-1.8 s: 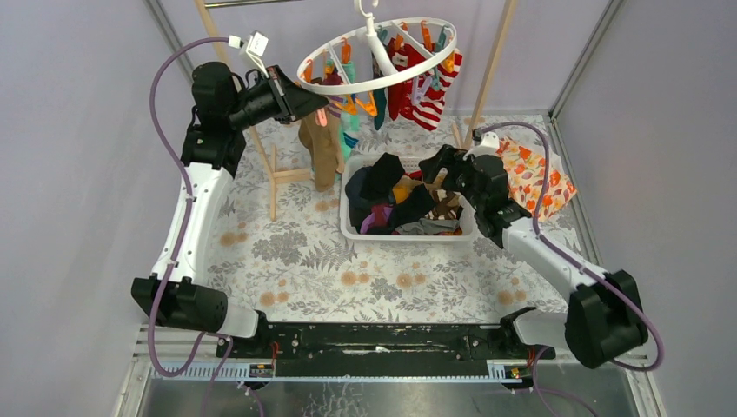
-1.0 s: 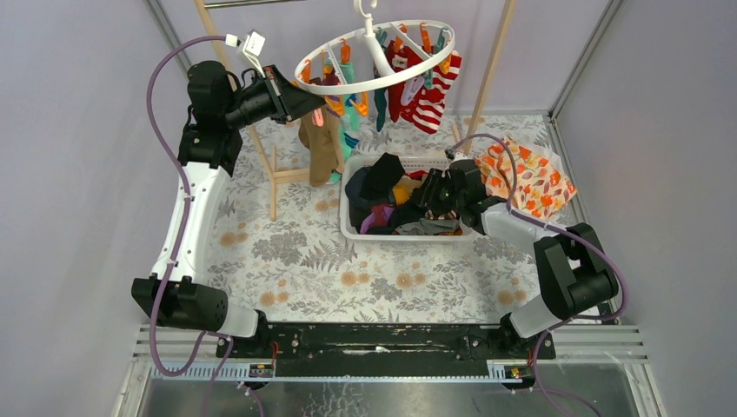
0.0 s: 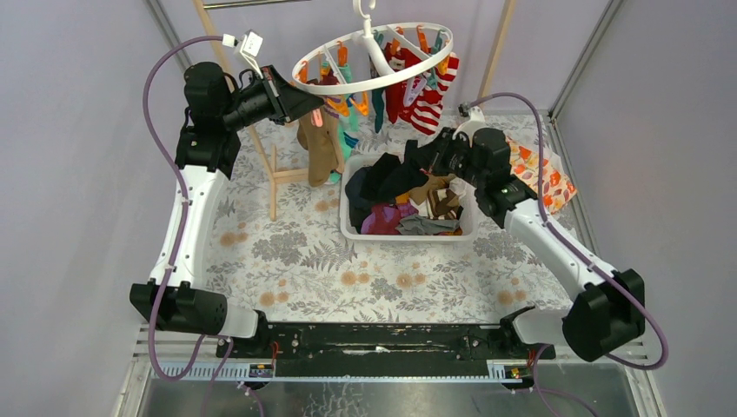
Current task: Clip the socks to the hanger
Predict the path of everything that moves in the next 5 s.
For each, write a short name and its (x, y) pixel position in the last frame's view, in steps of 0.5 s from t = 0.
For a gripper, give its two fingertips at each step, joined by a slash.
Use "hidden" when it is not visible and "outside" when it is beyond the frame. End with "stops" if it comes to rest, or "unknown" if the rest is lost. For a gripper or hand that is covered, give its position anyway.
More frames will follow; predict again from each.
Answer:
plain black sock: (402, 176) (398, 201) (395, 222) (394, 207) (393, 196) (396, 210) (397, 224) (380, 228) (372, 222) (366, 218) (364, 218)
robot's right gripper: (411, 152)/(412, 152) (401, 166)/(403, 166) (392, 220)/(404, 215) (395, 216)/(398, 215) (406, 175)/(406, 175) (429, 182)/(429, 182) (387, 233)/(387, 233) (345, 244)/(346, 244) (337, 240)/(337, 240) (343, 202)/(343, 202) (324, 212)/(340, 206)

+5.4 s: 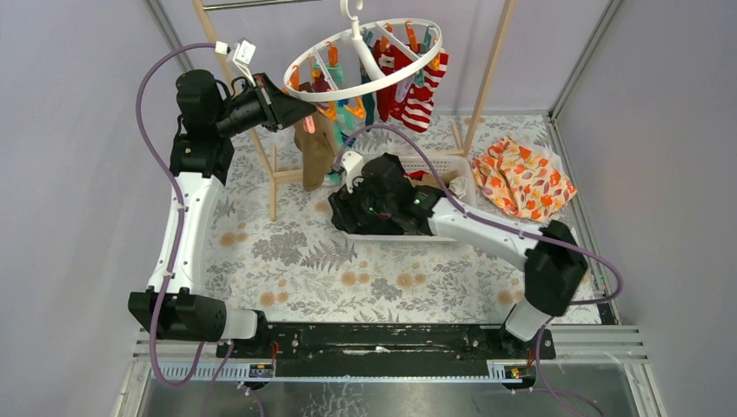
plain black sock: (363, 219) (357, 223) (357, 220) (358, 216) (357, 212) (347, 196) (333, 189) (318, 183) (319, 180) stops
robot's right gripper: (332, 221)/(350, 202) (333, 229)/(349, 211) (332, 228)/(347, 212) (338, 224)/(342, 220) (342, 214)/(342, 214) (338, 192)/(338, 192) (324, 181)/(324, 181) (321, 161)/(321, 161) (324, 148)/(324, 148) (325, 151)/(325, 151) (326, 154)/(325, 154)

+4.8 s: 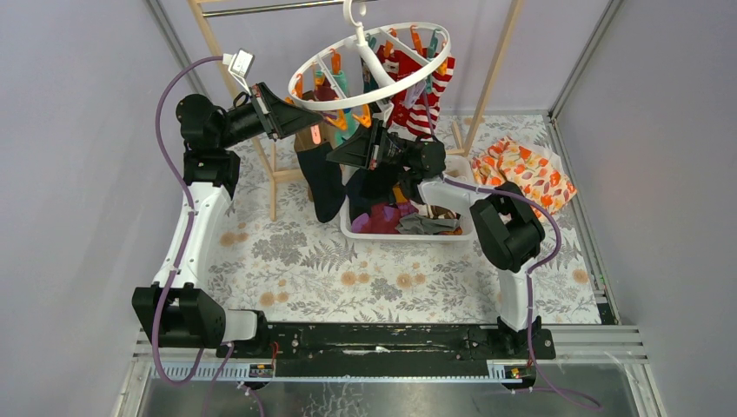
plain black sock: (322, 181) (321, 176) (321, 172) (321, 165) (324, 161) (326, 158) (320, 167) (322, 163) (323, 159) (321, 157) (319, 154)
robot's left gripper: (322, 116)/(322, 116) (322, 116)/(322, 116) (323, 118)/(323, 118) (323, 119)/(323, 119) (323, 119)/(323, 119) (323, 119)/(324, 120) (321, 126)/(326, 131) (313, 149)/(322, 155) (318, 154)/(318, 154) (312, 151)/(312, 151) (310, 149)/(310, 149)
robot's right gripper: (326, 155)/(325, 155) (325, 150)/(325, 150) (325, 144)/(325, 144) (327, 138)/(326, 138) (327, 134)/(327, 134) (325, 133)/(325, 133) (326, 132)/(325, 131) (326, 132)/(325, 131) (342, 133)/(331, 132) (350, 117)/(339, 114) (347, 115)/(342, 114)

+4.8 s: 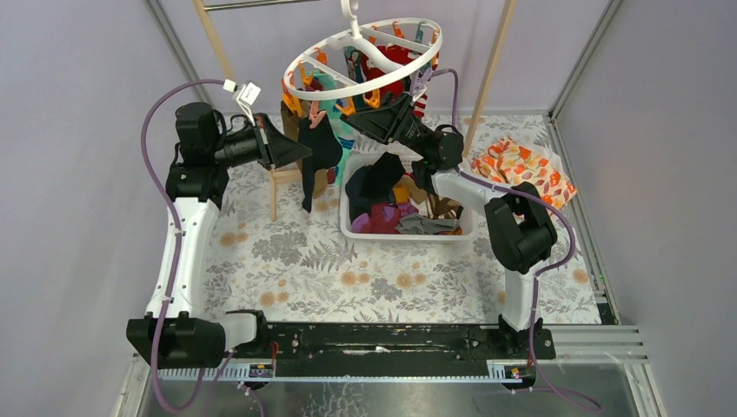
plain black sock: (319, 155) (319, 152) (319, 138) (315, 137) (316, 137) (318, 138) (320, 138) (317, 134) stops
robot's left gripper: (311, 150)/(311, 150) (301, 144)/(310, 147) (294, 132)/(307, 134) (307, 121)/(319, 118) (314, 113)/(323, 107) (316, 106)/(324, 101) stops
robot's right gripper: (348, 116)/(341, 114) (347, 118)/(345, 117) (334, 124)/(335, 123) (321, 123)/(323, 122) (316, 123)/(319, 121) (314, 120)/(318, 118) (311, 145)/(340, 131) (375, 164)/(406, 162) (394, 169)/(411, 176) (390, 161)/(394, 165) (395, 158)/(395, 158)

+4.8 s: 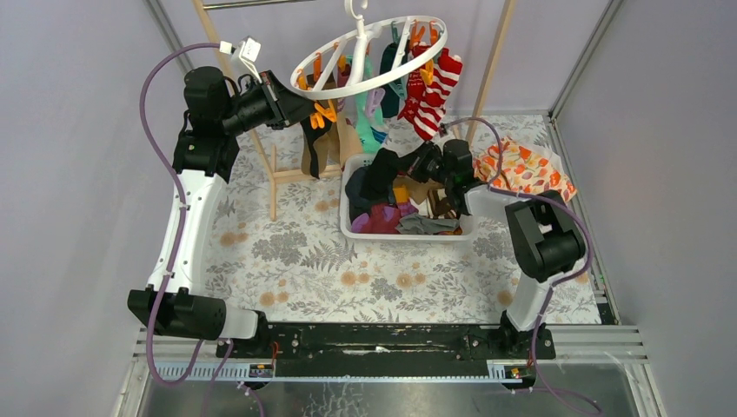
black sock with white stripes: (382, 173) (392, 175) (388, 211) stops
robot's right gripper: (391, 162)/(391, 162) (405, 146)/(405, 146) (390, 209)/(403, 215) (395, 202)/(411, 214) (398, 188)/(413, 204) (395, 189)/(411, 202) (392, 198)/(405, 207) (393, 192)/(393, 192) (392, 164)/(392, 164) (399, 179)/(415, 192) (395, 189)/(407, 205)

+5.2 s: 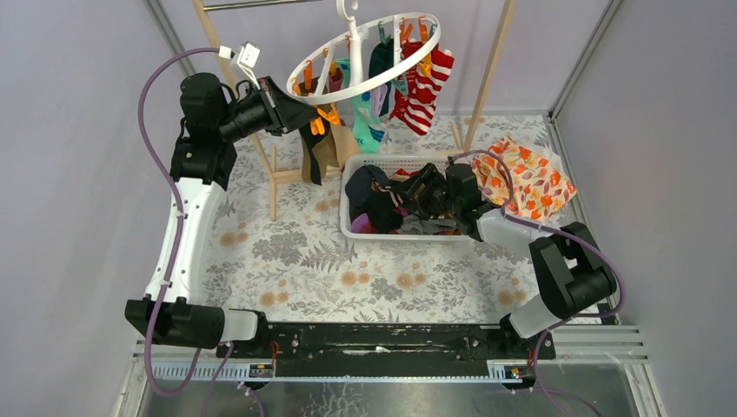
black sock with white stripes: (386, 206) (386, 202) (378, 187) (360, 177) (345, 179) (330, 181) (328, 180) stops
white round clip hanger: (364, 61) (364, 61) (365, 62) (369, 63) (373, 64) (376, 65) (377, 66) (378, 66) (379, 66) (376, 65) (370, 60)
robot's left gripper: (318, 111)/(320, 111) (318, 111)/(320, 111) (319, 112)/(321, 112) (327, 115)/(328, 115) (329, 118)/(330, 117) (330, 119)/(330, 118) (330, 119)/(330, 119) (330, 120)/(330, 120) (330, 120)/(330, 120) (329, 121)/(330, 121) (321, 123)/(330, 125)
robot's right gripper: (391, 189)/(401, 204) (393, 179)/(394, 181) (383, 152)/(383, 152) (355, 156)/(355, 156) (334, 149)/(334, 149) (332, 149)/(332, 149) (332, 151)/(332, 151) (331, 149)/(331, 149) (335, 141)/(335, 141) (333, 137)/(333, 137) (339, 132)/(334, 133)

